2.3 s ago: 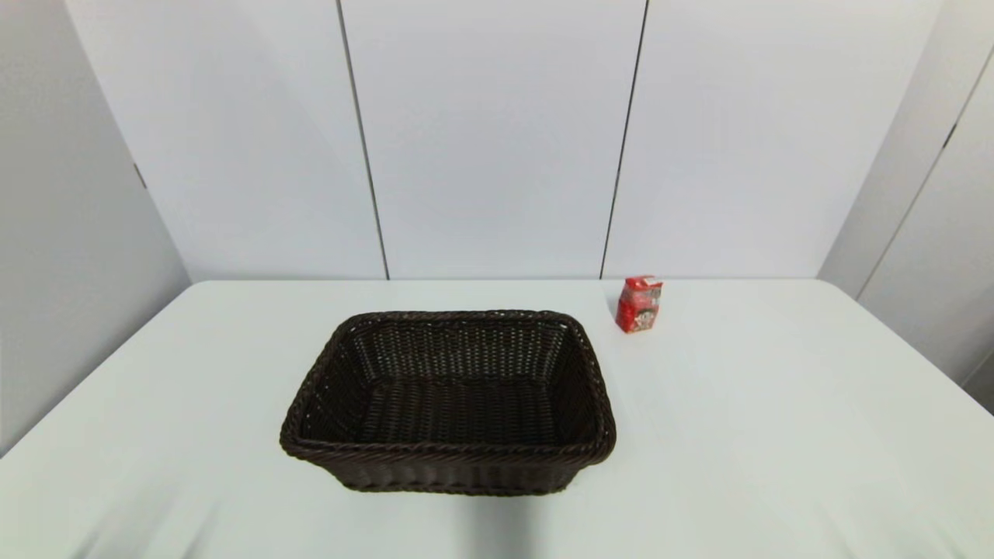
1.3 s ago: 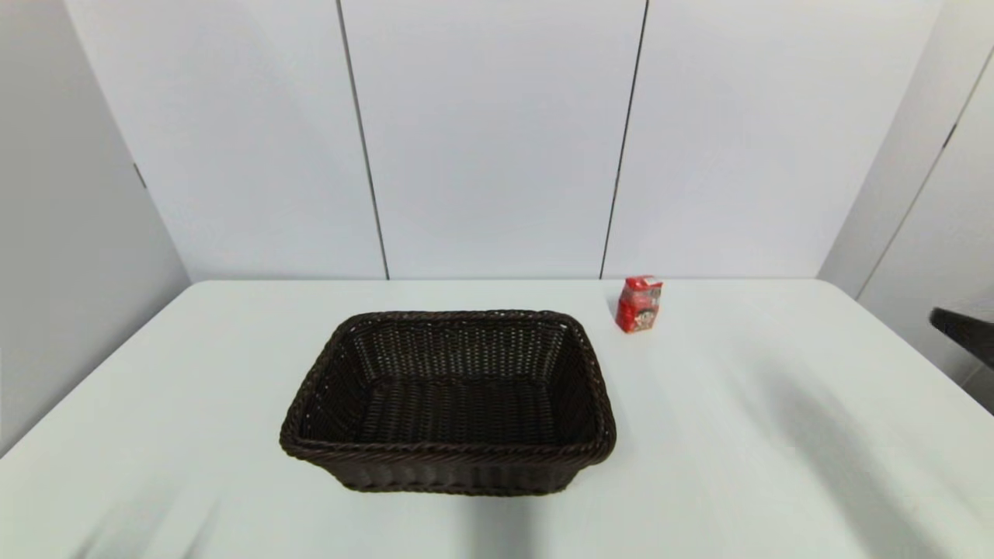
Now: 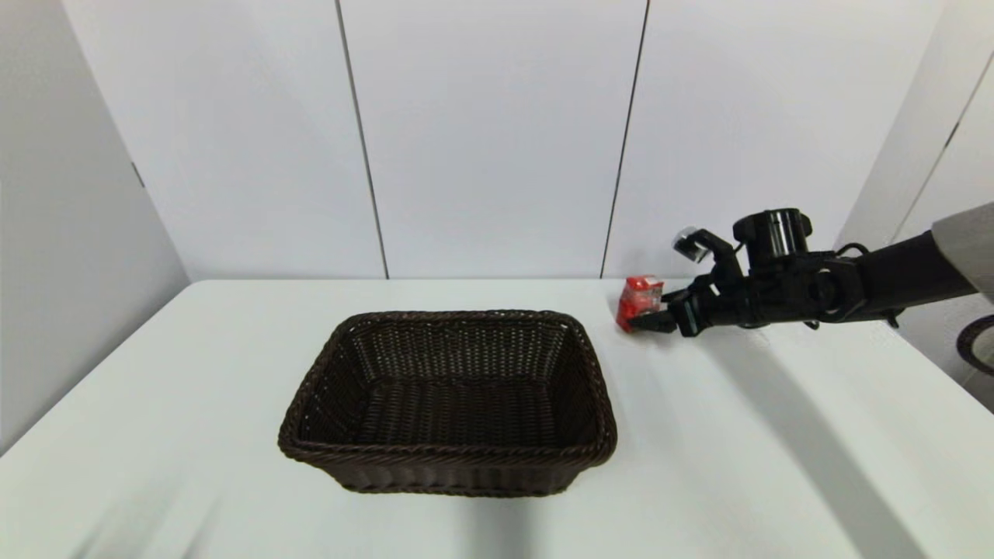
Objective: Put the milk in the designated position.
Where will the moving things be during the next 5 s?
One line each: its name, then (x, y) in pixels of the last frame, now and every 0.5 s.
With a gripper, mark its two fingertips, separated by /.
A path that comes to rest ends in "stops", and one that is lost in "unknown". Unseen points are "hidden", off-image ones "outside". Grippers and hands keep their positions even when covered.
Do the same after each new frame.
small red milk carton: (640, 304) (647, 303) (657, 307) (661, 289) (598, 263) (546, 278) (510, 294) stops
black robot gripper: (627, 321)/(657, 298) (627, 316)/(651, 299) (633, 316)/(650, 304) (637, 298)/(654, 286) (574, 273)/(593, 261) (523, 286)/(541, 274) (488, 300)/(506, 288) (491, 303)/(509, 290) (491, 302)/(509, 288) (489, 301)/(511, 286) (487, 299)/(519, 281)

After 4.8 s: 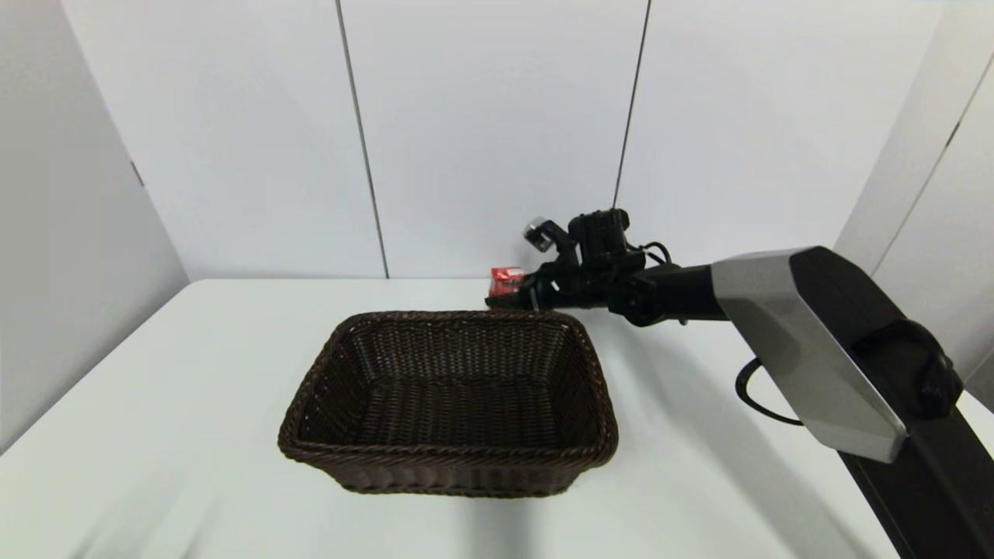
black robot gripper: (483, 301)/(516, 284) (493, 296)/(525, 275) (540, 264)/(559, 252) (613, 236)/(621, 233) (761, 254)/(765, 250) (879, 321)/(883, 317) (939, 488)/(947, 487) outside outside outside outside

